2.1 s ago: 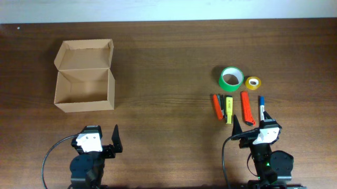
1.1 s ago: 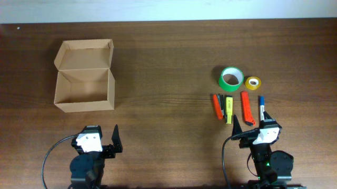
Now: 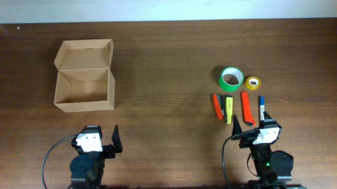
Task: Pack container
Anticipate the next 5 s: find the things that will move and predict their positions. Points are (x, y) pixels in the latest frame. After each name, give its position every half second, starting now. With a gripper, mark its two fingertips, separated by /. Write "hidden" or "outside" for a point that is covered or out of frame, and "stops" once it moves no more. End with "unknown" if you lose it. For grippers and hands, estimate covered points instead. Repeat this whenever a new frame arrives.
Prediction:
open cardboard box: (85, 76) (85, 76) (85, 76) (85, 76) (85, 76) (85, 76) (85, 76) (86, 77) (97, 74) (122, 46) (156, 67)
robot's left gripper: (89, 128)/(116, 126) (97, 127)/(123, 126) (92, 94)/(120, 91) (89, 35)/(119, 39) (88, 62)/(115, 64) (96, 89)/(119, 88) (104, 93)/(116, 92) (110, 93)/(110, 93) (125, 88)/(125, 88) (153, 68)/(153, 68) (185, 91)/(185, 91)

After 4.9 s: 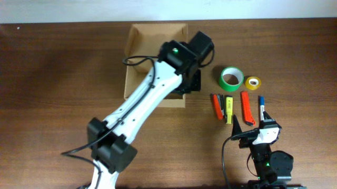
open cardboard box: (156, 66) (159, 72) (162, 73) stops
robot's left gripper: (185, 89)/(185, 89) (187, 91)/(187, 91) (189, 90)/(189, 90) (189, 92)/(189, 92) (184, 92)/(192, 91) (180, 79)/(192, 79) (166, 52)/(185, 54) (72, 45)/(96, 43) (42, 90)/(63, 83) (26, 95)/(54, 83) (23, 98)/(51, 85)
robot's right gripper: (235, 116)/(263, 112) (235, 116)/(263, 112) (235, 116)/(263, 112) (235, 116)/(263, 112) (235, 116)/(263, 112) (235, 116)/(263, 112) (235, 116)/(263, 112) (235, 116)/(263, 112) (236, 114)/(261, 114) (230, 118)/(252, 116) (235, 80)/(262, 81)

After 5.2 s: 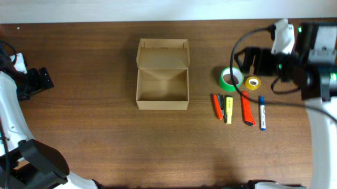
green tape roll: (231, 79) (231, 79) (231, 79) (231, 79) (231, 79) (231, 80) (230, 80) (234, 65) (208, 64) (173, 68) (155, 77)
robot's right gripper: (235, 56)/(262, 57) (233, 65)/(257, 68) (242, 71)/(262, 73) (238, 81)/(252, 83) (237, 81)/(250, 82) (236, 79)/(248, 80) (239, 82)/(240, 83) (242, 72)/(242, 72) (237, 36)/(238, 36) (179, 56)/(179, 56) (158, 70)/(158, 70)

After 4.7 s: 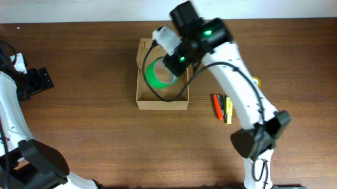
green tape roll: (162, 72) (153, 79) (154, 81) (155, 83) stops
robot's right gripper: (167, 66)/(167, 66) (156, 68)/(156, 68) (157, 70)/(158, 69) (163, 81)/(163, 81) (159, 76)/(159, 76) (159, 81)/(160, 80) (157, 83)/(160, 78) (156, 85)/(162, 77) (156, 82)/(162, 74) (161, 64)/(163, 62) (243, 42)/(246, 41)

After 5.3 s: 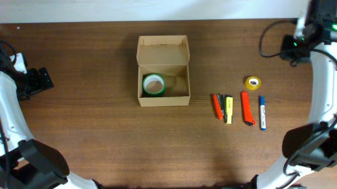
small yellow tape roll: (253, 83) (253, 83) (253, 83) (253, 83) (251, 81) (237, 48) (188, 43) (156, 73) (152, 83) stops
robot's right gripper: (287, 55)/(290, 56) (260, 81)/(270, 83) (257, 79)/(266, 80) (253, 81)/(263, 83) (256, 83)/(257, 83) (253, 40)/(253, 40) (179, 33)/(179, 33) (153, 72)/(153, 72) (156, 82)/(156, 82) (153, 76)/(153, 76) (156, 78)/(156, 78)

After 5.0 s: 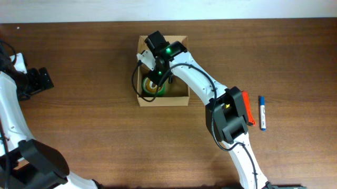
orange and black stapler: hidden hidden hidden (219, 107) (219, 107) (219, 107) (219, 107) (219, 107) (218, 106) (219, 91) (220, 69)
robot's right gripper: (156, 78)/(156, 78) (155, 80)/(160, 75) (156, 77)/(161, 72) (170, 53)/(173, 50) (267, 42)/(271, 42) (227, 88)/(239, 88) (214, 98)/(226, 97) (214, 110)/(226, 109) (215, 110)/(222, 109) (216, 105)/(219, 104) (218, 46)/(222, 45)

